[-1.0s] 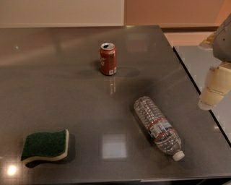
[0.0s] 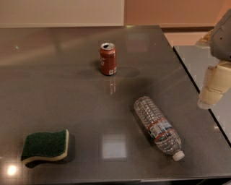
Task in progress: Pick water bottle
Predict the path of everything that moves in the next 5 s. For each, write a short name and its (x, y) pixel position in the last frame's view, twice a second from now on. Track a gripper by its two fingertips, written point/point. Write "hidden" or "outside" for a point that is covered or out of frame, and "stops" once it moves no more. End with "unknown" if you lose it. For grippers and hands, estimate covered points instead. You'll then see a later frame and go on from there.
clear plastic water bottle: (158, 127) (158, 127) (158, 127) (158, 127) (158, 127) (158, 127) (158, 127) (158, 127) (158, 127) (154, 126) (153, 123)
robot gripper: (196, 44)/(202, 107) (183, 51)/(204, 115) (170, 57)/(206, 124) (158, 70)/(205, 134) (144, 83)/(202, 140) (133, 99)/(201, 138) (128, 113)/(198, 135) (127, 124)/(193, 132) (131, 129)/(186, 132) (141, 130)/(172, 131) (143, 127)/(170, 128)

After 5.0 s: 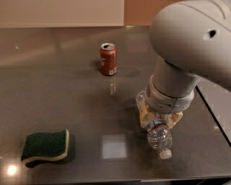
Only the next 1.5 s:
clear plastic water bottle: (153, 123) (151, 110) (145, 90) (141, 78)
robot gripper: (143, 127)/(170, 128) (139, 114)/(167, 115) (131, 94)/(160, 96) (126, 80)/(155, 85)

